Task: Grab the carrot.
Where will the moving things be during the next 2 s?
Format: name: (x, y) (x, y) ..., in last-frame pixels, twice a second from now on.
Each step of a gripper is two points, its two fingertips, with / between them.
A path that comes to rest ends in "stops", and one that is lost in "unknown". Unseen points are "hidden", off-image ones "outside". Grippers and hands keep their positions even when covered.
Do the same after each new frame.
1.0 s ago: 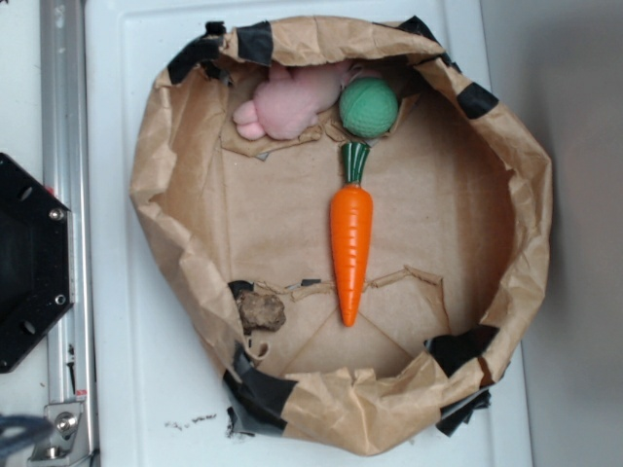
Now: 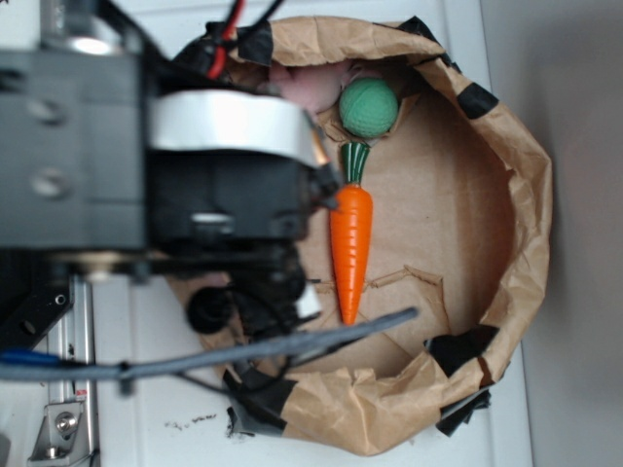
orange toy carrot: (351, 230) (351, 230) (361, 226) (365, 221) (407, 193)
robot's right gripper: (232, 167)/(271, 282) (324, 181)/(392, 258) (328, 232)/(390, 287) (319, 251)/(359, 290) (363, 198)/(382, 269)

